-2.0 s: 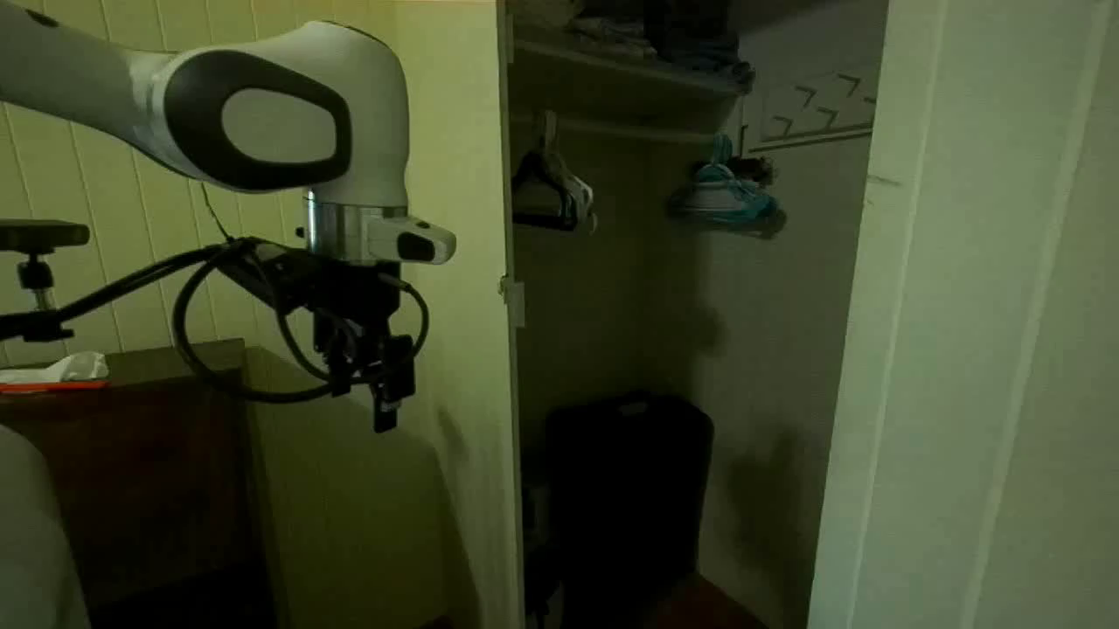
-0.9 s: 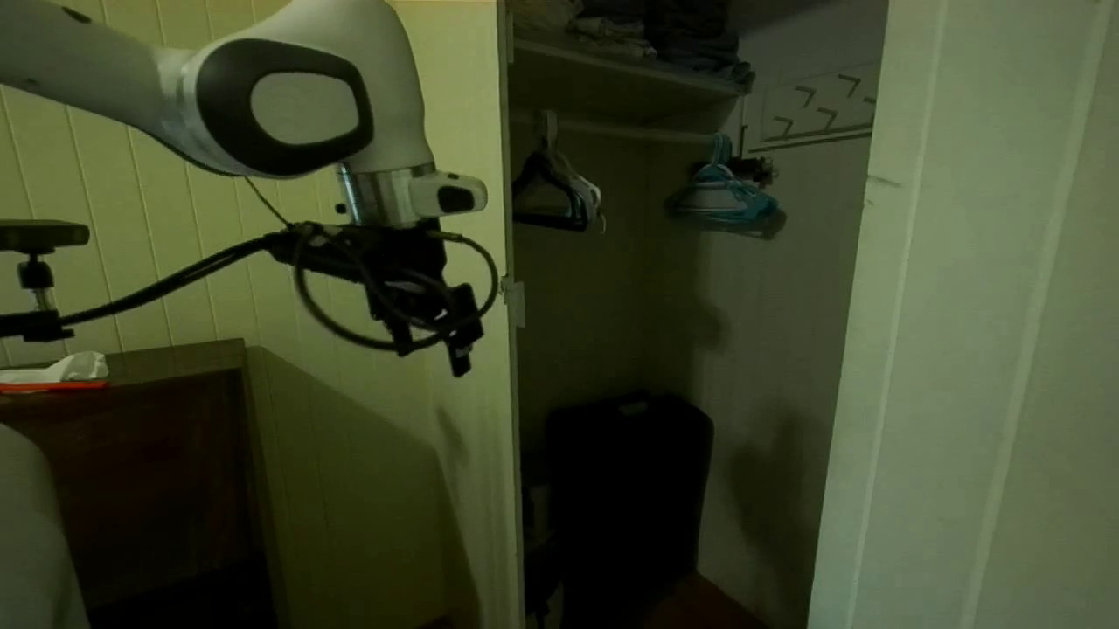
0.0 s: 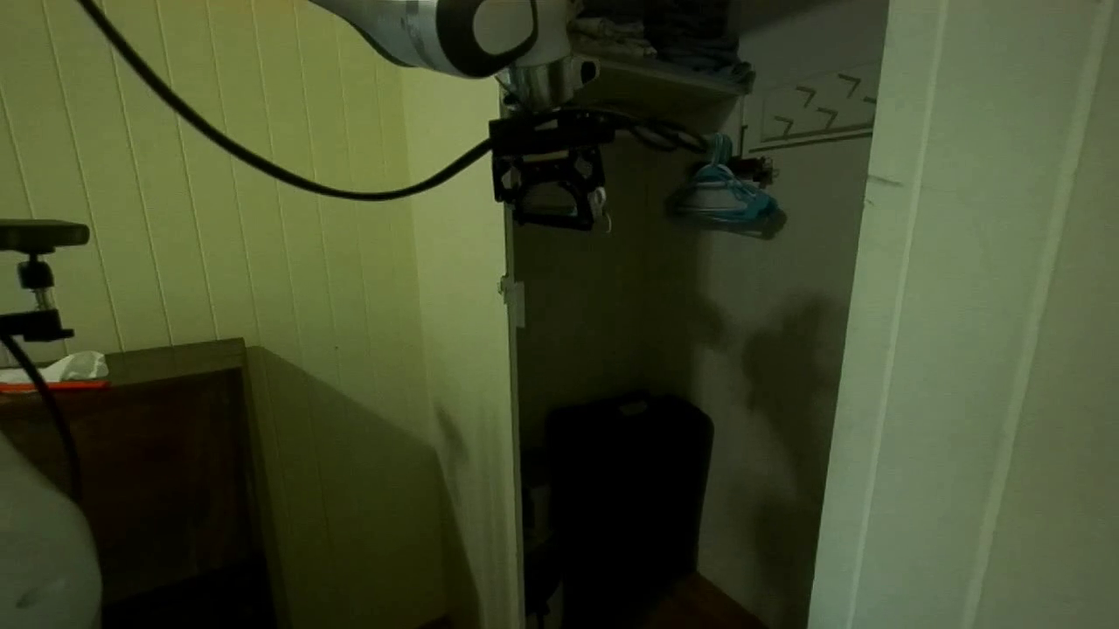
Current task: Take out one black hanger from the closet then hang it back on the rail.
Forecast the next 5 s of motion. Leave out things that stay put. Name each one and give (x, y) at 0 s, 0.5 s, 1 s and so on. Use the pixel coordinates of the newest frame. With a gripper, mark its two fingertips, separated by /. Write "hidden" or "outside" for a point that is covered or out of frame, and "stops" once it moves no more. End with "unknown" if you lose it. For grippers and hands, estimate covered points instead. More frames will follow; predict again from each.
gripper: (584, 216)/(526, 224) (585, 187)/(530, 194) (589, 190)/(536, 196) (585, 190)/(539, 196) (563, 184)/(535, 187) (572, 189)/(542, 194) (572, 199)/(546, 206) (568, 204)/(546, 211) (561, 203)/(551, 206) stops

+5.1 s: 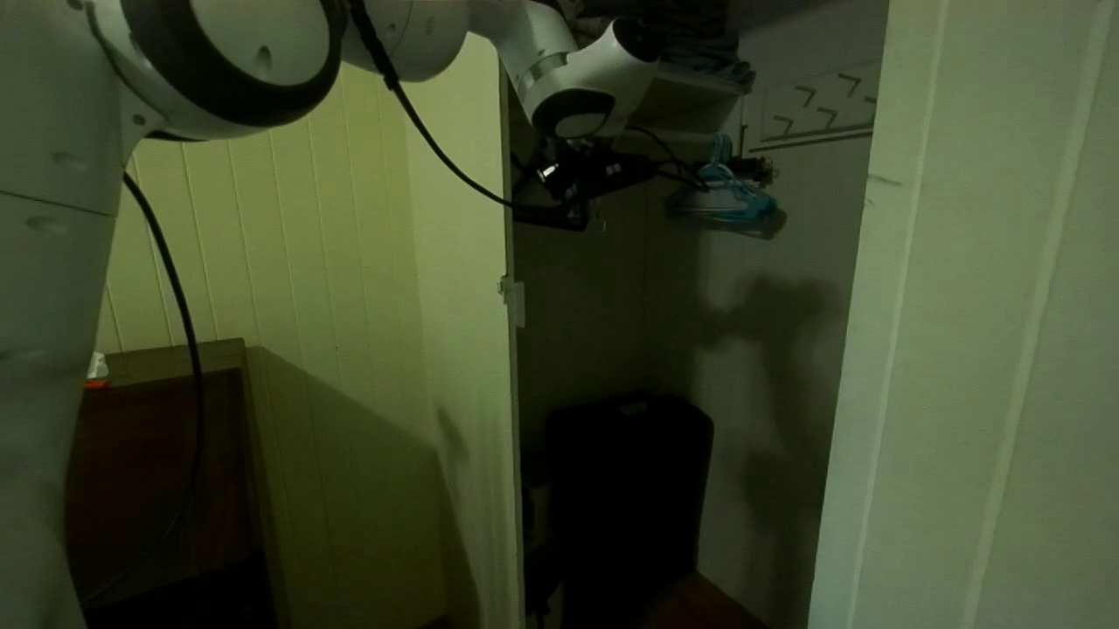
black clothes hanger: (533, 185) (537, 171) (544, 150) (558, 131) (587, 114) (624, 109) (672, 111) (719, 113) (748, 126) (752, 145) (755, 153)
gripper: (558, 198)/(555, 198) (564, 184)/(562, 184) (563, 150)/(560, 150) (584, 127)/(581, 127) (617, 88)/(613, 89) (634, 53)/(630, 54) (642, 37)/(637, 37) (696, 25)/(690, 26) (703, 125)/(699, 126) (670, 169)/(667, 170) (704, 158)/(700, 160)

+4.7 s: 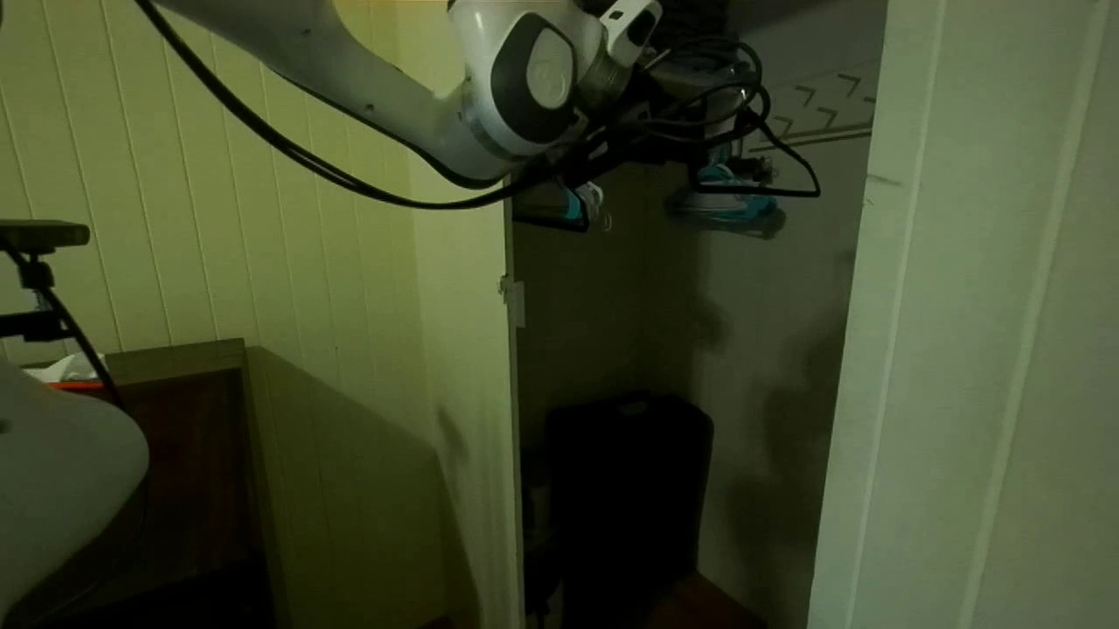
black clothes hanger: (754, 154) (757, 152) (756, 151) (731, 153) (656, 145) (624, 129) (626, 139) (625, 160) (612, 167) (598, 174) (586, 180)
gripper: (702, 163)/(699, 164) (701, 158)/(698, 160) (702, 159)/(698, 161) (690, 164)/(687, 165) (641, 153)/(638, 155) (628, 121)/(626, 123) (633, 133)/(630, 134) (637, 167)/(635, 168) (626, 163)/(623, 164) (616, 177)/(613, 178) (614, 185)/(612, 186)

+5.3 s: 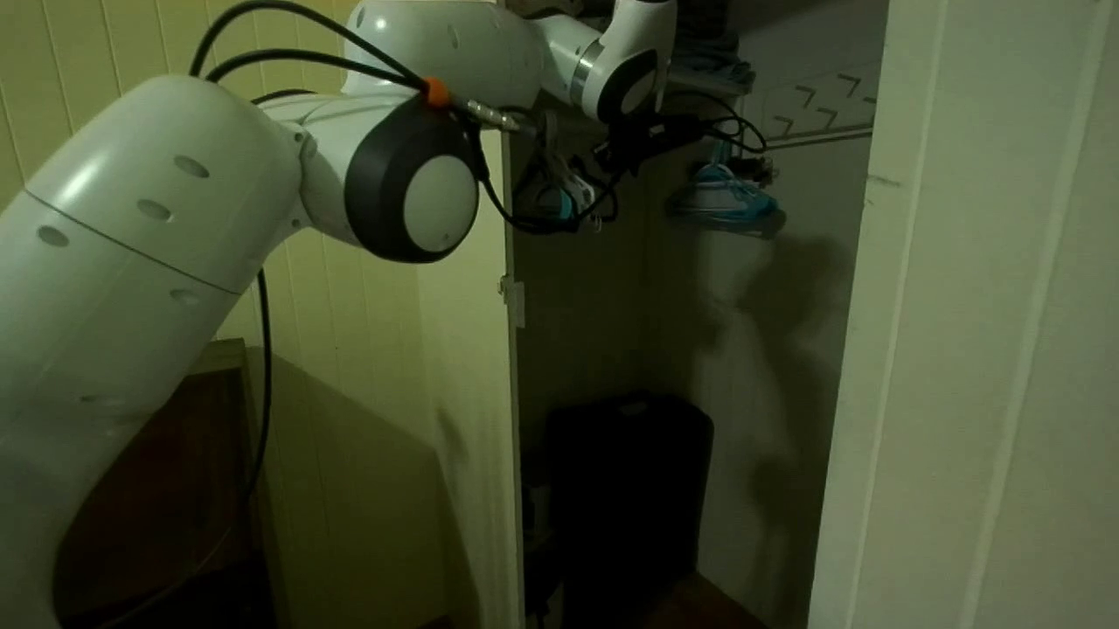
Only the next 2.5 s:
gripper: (633, 176)/(616, 181) (664, 128)/(624, 144) (671, 73)/(622, 87) (667, 60)/(622, 69) (589, 78)/(550, 80) (483, 101)/(447, 87)

